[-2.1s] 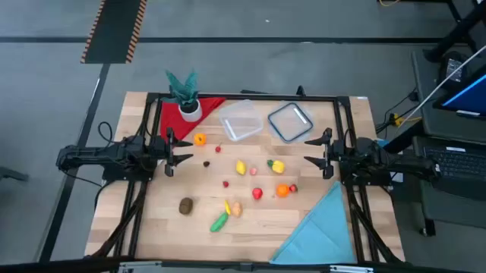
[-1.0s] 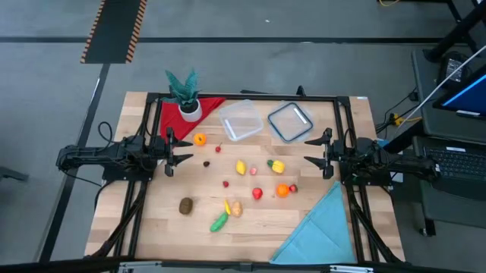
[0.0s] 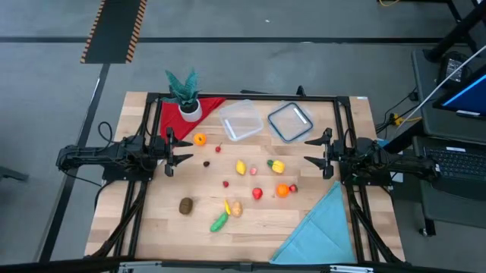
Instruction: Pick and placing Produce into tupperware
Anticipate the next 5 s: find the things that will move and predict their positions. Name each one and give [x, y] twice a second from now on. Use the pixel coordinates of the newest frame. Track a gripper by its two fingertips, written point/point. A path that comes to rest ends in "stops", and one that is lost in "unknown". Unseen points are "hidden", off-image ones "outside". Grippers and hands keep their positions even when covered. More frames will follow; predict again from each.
robot's left gripper: [194, 145]/[194, 155] [194, 145]/[194, 155] [194, 145]/[194, 155] [194, 145]/[194, 155] [194, 145]/[194, 155] [193, 145]/[194, 154] [193, 144]/[194, 154] [193, 143]/[193, 153] [186, 137]/[187, 147] [191, 133]/[193, 142] [189, 134]/[193, 143]
robot's right gripper: [304, 157]/[305, 143] [304, 157]/[305, 143] [304, 157]/[305, 143] [304, 157]/[305, 143] [304, 157]/[305, 143] [304, 157]/[304, 143] [304, 157]/[304, 144] [305, 156]/[305, 143] [311, 151]/[311, 137] [299, 147]/[301, 133] [287, 144]/[290, 131]

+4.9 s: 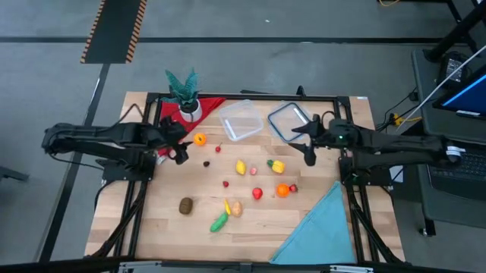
robot's left gripper: [189, 134]/[193, 142] [190, 135]/[194, 145] [190, 135]/[195, 148] [194, 134]/[200, 145] [195, 128]/[201, 138] [197, 129]/[204, 139] [196, 132]/[203, 141] [196, 135]/[203, 145] [199, 136]/[205, 146] [198, 137]/[203, 146] [196, 138]/[201, 147]

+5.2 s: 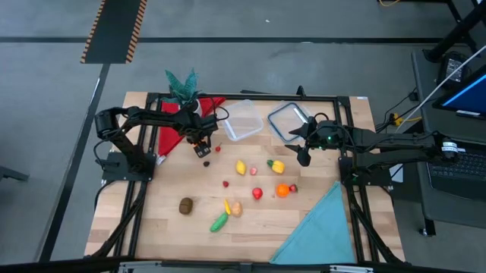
orange toy fruit: [203, 140] [200, 138] [193, 131] [196, 136] [200, 149] [206, 139] [212, 130] [214, 125] [227, 113] [236, 105] [235, 110]
robot's left gripper: [196, 139]/[201, 147] [194, 136]/[198, 146] [191, 124]/[196, 133] [200, 131]/[202, 141] [206, 144]/[204, 155] [211, 134]/[212, 145] [214, 125]/[218, 135] [214, 119]/[219, 129] [229, 107]/[234, 117] [235, 99]/[241, 109] [235, 107]/[239, 117]

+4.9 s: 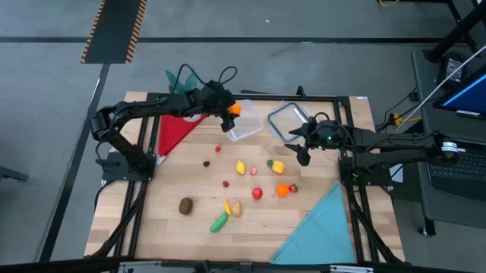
orange toy fruit: [235, 109] [237, 112] [238, 116] [237, 121] [237, 124] [237, 124] hidden hidden [237, 129] stops
robot's left gripper: [235, 105]/[239, 115] [239, 108]/[242, 118] [239, 114]/[241, 124] [239, 120]/[241, 130] [239, 120]/[241, 130] [239, 120]/[241, 129] [237, 123]/[239, 132] [238, 123]/[240, 134] [234, 116]/[237, 127] [224, 117]/[227, 129] [215, 133]/[216, 147]

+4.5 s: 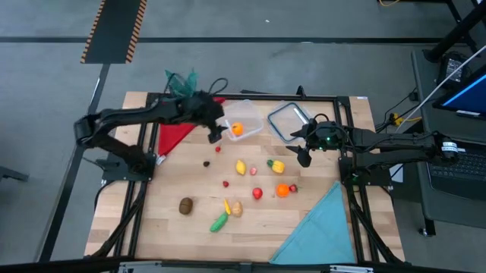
robot's left gripper: [224, 117]/[227, 129] [215, 133]/[216, 147] [207, 148]/[205, 162] stops
robot's right gripper: [286, 147]/[291, 136] [284, 147]/[288, 135] [283, 155]/[283, 142] [284, 156]/[285, 144] [282, 160]/[283, 147] [276, 166]/[279, 153] [275, 169]/[278, 156] [275, 171]/[280, 159] [276, 174]/[280, 163] stops

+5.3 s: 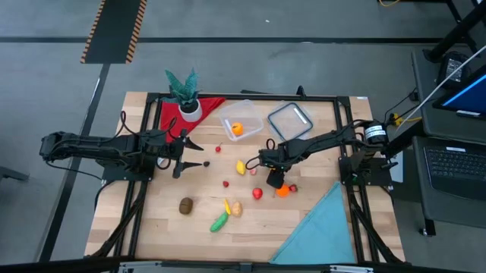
yellow toy pineapple: [276, 166] [277, 155] [277, 143] [279, 134] [278, 129] [279, 125] [279, 124] [267, 122] [248, 114] [236, 109] [238, 107]
robot's right gripper: [275, 174]/[279, 167] [276, 172]/[279, 164] [276, 152]/[279, 144] [274, 140]/[277, 132] [272, 135]/[274, 126] [272, 130]/[276, 122] [275, 123]/[279, 116] [261, 130]/[264, 123] [242, 118]/[245, 110] [230, 116]/[233, 109] [237, 112]/[242, 105]

